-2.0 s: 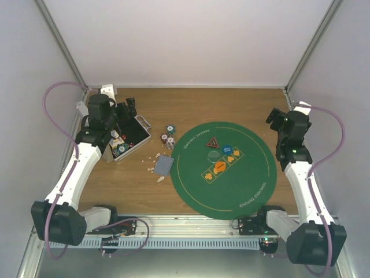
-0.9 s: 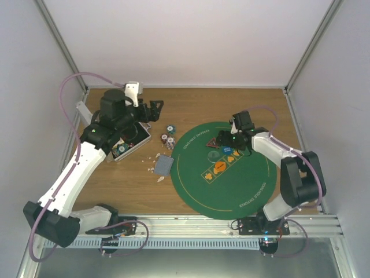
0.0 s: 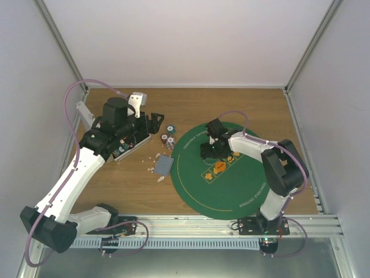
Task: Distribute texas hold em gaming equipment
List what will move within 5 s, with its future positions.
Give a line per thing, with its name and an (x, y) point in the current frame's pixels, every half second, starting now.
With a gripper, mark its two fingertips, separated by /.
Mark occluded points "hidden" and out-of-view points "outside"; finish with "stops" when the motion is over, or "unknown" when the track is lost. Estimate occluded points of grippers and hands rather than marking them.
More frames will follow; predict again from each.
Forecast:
clear round dealer button: (210, 159) hidden (197, 163) (197, 163) (196, 164) (190, 170) (186, 174) stops
red and black triangular all-in marker: hidden (213, 143) (213, 143) (213, 143) hidden hidden hidden hidden (213, 143) (212, 146) (208, 161)
robot's left gripper: (144, 114)/(164, 117) (146, 121)/(164, 125) (157, 124)/(174, 130) (156, 122)/(173, 128) (155, 122)/(173, 128) (156, 123)/(173, 128) (155, 124)/(172, 129) (155, 124)/(172, 129) (155, 123)/(173, 129) (158, 116)/(177, 124) (160, 118)/(178, 125)
robot's right gripper: (201, 156)/(215, 155) (191, 169)/(205, 167) (190, 166)/(208, 166) (195, 151)/(208, 156) (191, 152)/(202, 155) (182, 163)/(192, 165) (179, 167)/(190, 167) (190, 141)/(203, 142) (212, 137)/(223, 143) (208, 132)/(216, 135) (201, 145)/(209, 147)

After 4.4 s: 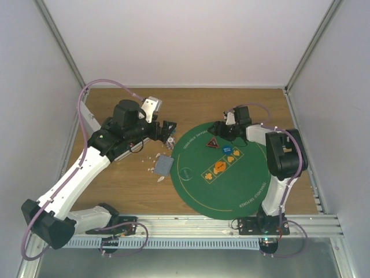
red and black triangular all-in marker: (213, 143) (209, 158) (205, 173) (202, 186) (201, 186) (200, 186) stops
blue small blind button: (227, 149) (227, 149) (227, 149) (227, 149) hidden hidden (227, 149) (227, 149) (227, 149) (223, 146) (207, 141)
robot's left gripper: (157, 117)/(176, 125) (160, 117)/(178, 125) (159, 122)/(177, 129) (158, 124)/(176, 131) (158, 124)/(176, 131) (158, 126)/(176, 132) (157, 126)/(175, 131) (154, 125)/(173, 130) stops
robot's right gripper: (208, 130)/(217, 134) (203, 141)/(211, 144) (196, 163)/(204, 164) (191, 180)/(199, 180) (199, 179)/(208, 180) (201, 189)/(211, 190) (195, 185)/(204, 187) (217, 153)/(227, 157) (226, 151)/(235, 158) (220, 143)/(228, 149) (203, 137)/(211, 142)

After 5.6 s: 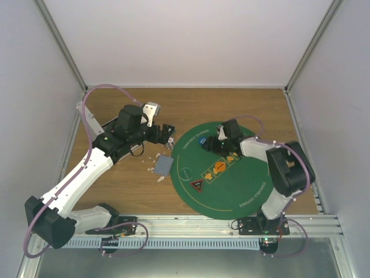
orange big blind button: (220, 166) hidden hidden (224, 162) (224, 162) hidden hidden (232, 157) (244, 152) (248, 147) (247, 143)
robot's right gripper: (202, 146)/(212, 150) (204, 162)/(214, 163) (202, 170)/(213, 172) (220, 163)/(232, 166) (218, 160)/(232, 162) (218, 167)/(232, 168) (219, 163)/(231, 165) (228, 156)/(239, 158) (242, 151)/(252, 154) (244, 145)/(254, 148) (243, 141)/(253, 144)

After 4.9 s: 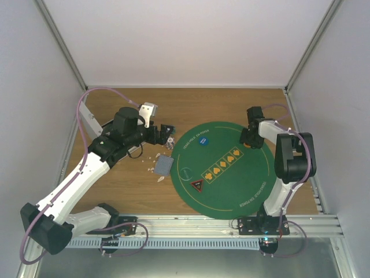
robot's left gripper: (153, 123)/(173, 128) (153, 123)/(173, 128) (150, 123)/(171, 128) (147, 125)/(168, 128) (142, 122)/(163, 125) stops
robot's right gripper: (243, 142)/(253, 145) (241, 140)/(254, 143) (238, 127)/(259, 130) (196, 133)/(215, 132) (164, 135)/(183, 131) (162, 144)/(179, 139) (164, 145)/(176, 140) (165, 144)/(175, 141) (165, 143)/(173, 140) (165, 143)/(173, 140) (170, 149)/(178, 146)

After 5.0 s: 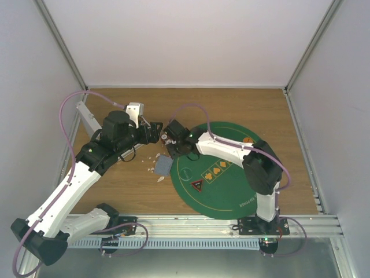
robot's right gripper: (171, 152)/(179, 148) (174, 178)/(181, 173) (171, 181)/(179, 176) (173, 183)/(181, 178) (172, 182)/(182, 177) (165, 161)/(177, 156) (164, 145)/(178, 140) (162, 145)/(175, 140) (163, 146)/(174, 141) stops

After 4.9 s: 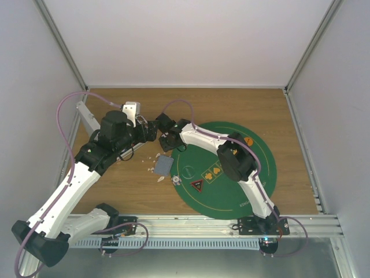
robot's right gripper: (165, 146)/(173, 143) (169, 145)/(177, 142) (191, 139)/(199, 137) (197, 131)/(206, 130) (200, 130)/(208, 129) (198, 129)/(209, 127) (187, 127)/(202, 124) (164, 148)/(178, 140) (164, 147)/(176, 141) stops

